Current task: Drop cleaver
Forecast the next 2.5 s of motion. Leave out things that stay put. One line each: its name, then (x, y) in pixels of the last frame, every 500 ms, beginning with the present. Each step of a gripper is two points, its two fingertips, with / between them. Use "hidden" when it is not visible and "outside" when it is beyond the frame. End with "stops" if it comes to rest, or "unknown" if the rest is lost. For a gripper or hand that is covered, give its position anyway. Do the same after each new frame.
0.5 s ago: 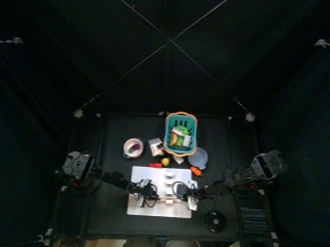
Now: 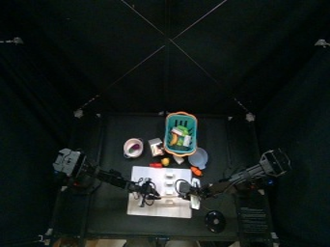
cleaver: (172, 196) (173, 194) (177, 194) (189, 193) (195, 192) (202, 191)
left gripper: (161, 196)/(161, 198) (161, 189)/(160, 199) (160, 178)/(159, 189) (157, 176)/(156, 186) (155, 174)/(154, 184) (153, 171)/(152, 181)
right gripper: (178, 195)/(178, 198) (179, 193)/(179, 195) (184, 194)/(184, 196) (196, 194)/(195, 196) (202, 194)/(201, 196) (208, 193)/(207, 195)

